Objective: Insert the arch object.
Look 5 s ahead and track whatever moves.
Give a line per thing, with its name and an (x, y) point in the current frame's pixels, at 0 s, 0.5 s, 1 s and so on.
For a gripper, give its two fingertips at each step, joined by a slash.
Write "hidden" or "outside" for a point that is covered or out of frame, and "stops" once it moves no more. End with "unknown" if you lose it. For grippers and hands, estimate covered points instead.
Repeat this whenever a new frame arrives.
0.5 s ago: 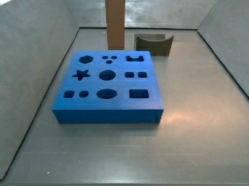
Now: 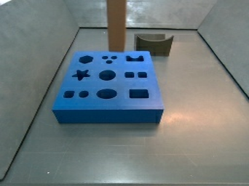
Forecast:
brown arch-shaped peg: (117, 24) (122, 24) (127, 24) (130, 24) (132, 26) (135, 28) (137, 30) (139, 31) (139, 34) (138, 40) (137, 44)
gripper: outside outside (145, 0)/outside (141, 3)/outside (138, 5)/outside (139, 17)/(136, 11) (141, 17)/(139, 12) (142, 18)/(141, 12) (140, 23)/(139, 17) (139, 33)/(138, 27) (138, 39)/(137, 33)

